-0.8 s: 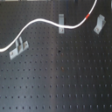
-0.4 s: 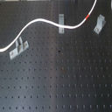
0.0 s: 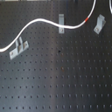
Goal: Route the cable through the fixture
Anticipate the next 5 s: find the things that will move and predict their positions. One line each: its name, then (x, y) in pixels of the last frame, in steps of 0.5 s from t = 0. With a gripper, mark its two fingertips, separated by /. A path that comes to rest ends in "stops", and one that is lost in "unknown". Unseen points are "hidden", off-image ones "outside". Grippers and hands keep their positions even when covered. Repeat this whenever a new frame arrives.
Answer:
white cable with red band: (52, 23) (57, 25) (58, 25) (58, 25) (59, 26) (60, 26) (61, 26) (62, 26) (63, 27) (61, 26) (59, 25)
robot gripper: outside (89, 6)/(91, 4) (90, 1)/(92, 0) outside outside outside outside outside outside outside outside

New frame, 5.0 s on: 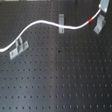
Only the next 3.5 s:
white cable with red band: (59, 25) (59, 26) (63, 27) (64, 28) (64, 29) (64, 29) (64, 29) (65, 30)
robot gripper: outside outside (95, 13)/(96, 11) (94, 15)/(95, 12) (95, 15)/(96, 13) (97, 15)/(97, 12) (95, 20)/(95, 18) (89, 24)/(90, 21)

